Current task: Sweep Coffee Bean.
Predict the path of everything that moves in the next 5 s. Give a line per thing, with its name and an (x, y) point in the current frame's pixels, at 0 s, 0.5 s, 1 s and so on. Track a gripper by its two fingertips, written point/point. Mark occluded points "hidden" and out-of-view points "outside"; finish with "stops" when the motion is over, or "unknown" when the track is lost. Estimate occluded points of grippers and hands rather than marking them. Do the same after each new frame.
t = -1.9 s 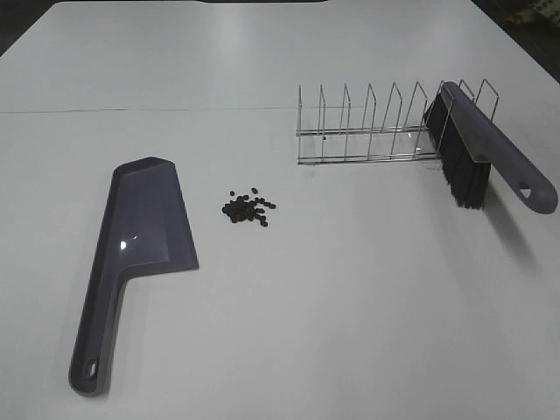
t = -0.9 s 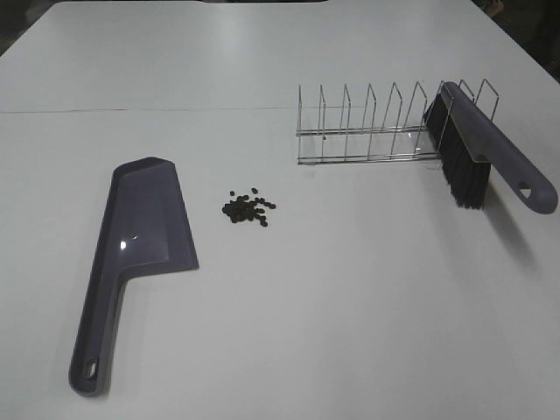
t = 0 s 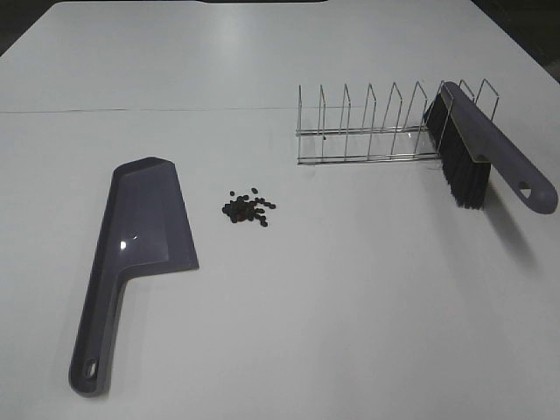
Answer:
dark purple dustpan: (132, 255) (132, 255) (132, 255) (132, 255) (132, 255) (132, 255) (132, 255) (132, 255) (132, 255) (128, 256) (117, 255)
left gripper: outside outside outside outside outside (0, 308)/(43, 284) (10, 312)/(84, 287) (27, 321)/(116, 295) (40, 324)/(126, 300) (49, 319)/(119, 301) (60, 313)/(103, 306)

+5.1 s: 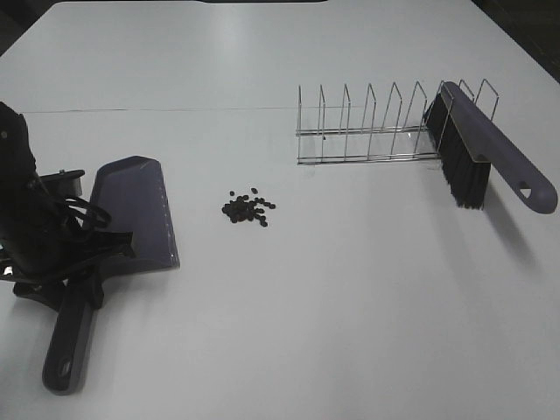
dark purple dustpan: (112, 254) (102, 256) (90, 249) stops
left gripper: (63, 311)/(97, 307) (46, 310)/(76, 310) (22, 298)/(49, 303) stops
right gripper: outside outside outside outside outside outside (509, 74)/(555, 72) (485, 91)/(537, 87) (469, 119)/(516, 116) (457, 141)/(500, 137) (463, 146)/(498, 140)

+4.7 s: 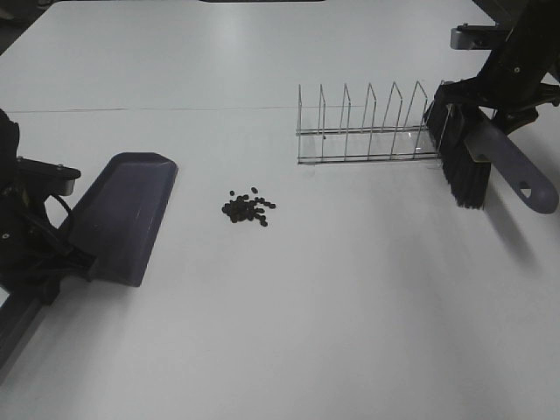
dark purple dustpan: (91, 249) (91, 249) (91, 249) (91, 251) (91, 241) (110, 233) (141, 229) (155, 230) (158, 235) (156, 229) (139, 233)
purple hand brush with black bristles: (480, 148) (491, 143) (525, 67) hidden (544, 149) (502, 163) (432, 188) (331, 200) (234, 199) (221, 159) (298, 149)
pile of coffee beans: (247, 208) (247, 208) (247, 208) (247, 208) (247, 208) (247, 208) (247, 208) (246, 209) hidden (163, 219) (146, 225)
left gripper: (22, 298)/(49, 304) (22, 298)/(49, 304) (22, 299)/(49, 304) (21, 300)/(48, 305) (20, 286)/(48, 293) (37, 272)/(64, 281) (67, 263)/(92, 273) (80, 262)/(104, 274) (84, 268)/(110, 280) (83, 264)/(111, 275) (68, 272)/(97, 280)
right gripper: (455, 145)/(497, 140) (469, 147)/(499, 140) outside outside (551, 144)/(558, 133) (496, 161)/(510, 150) (403, 188)/(426, 177) (301, 198)/(327, 188) (210, 192)/(241, 184) (201, 150)/(234, 140) (279, 143)/(314, 133)

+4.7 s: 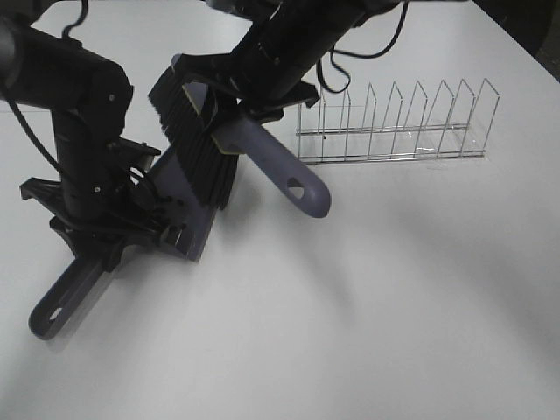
dark purple dustpan: (155, 226) (131, 236) (106, 247) (90, 254) (90, 254) (91, 253) (91, 253) (91, 253) (92, 252) (93, 250) (100, 241)
purple hand brush with black bristles: (226, 141) (335, 153) (444, 165) (511, 173) (495, 172) (477, 161) (463, 152) (451, 144) (451, 148) (457, 157) (457, 157)
pile of coffee beans: (163, 219) (138, 228) (113, 237) (96, 243) (96, 243) (97, 243) (98, 243) (98, 243) (99, 242) (100, 240) (107, 233)
left gripper: (82, 262)/(110, 271) (61, 277)/(91, 285) (40, 293)/(71, 299) (26, 304)/(58, 308) (26, 304)/(58, 308) (27, 304)/(60, 308) (28, 304)/(61, 308) (28, 304)/(61, 308) (29, 303)/(62, 307) (30, 301)/(63, 304) (38, 291)/(72, 294)
right gripper: (207, 131)/(241, 121) (316, 148)/(351, 138) (424, 165)/(461, 156) (491, 176)/(527, 167) (475, 173)/(508, 164) (454, 159)/(485, 152) (440, 147)/(471, 141) (434, 136)/(466, 131) (428, 132)/(470, 129) (422, 128)/(479, 127) (438, 84)/(503, 80)

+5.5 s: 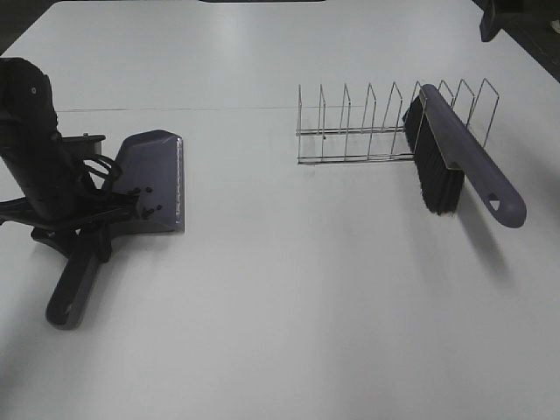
left gripper: (72, 260)/(104, 262) (76, 253)/(120, 255) (57, 251)/(117, 254) (25, 221)/(94, 229) (0, 184)/(72, 197) outside outside outside outside outside outside
right gripper: (486, 41)/(557, 37) (543, 120)/(558, 119) outside outside outside outside outside outside outside outside outside

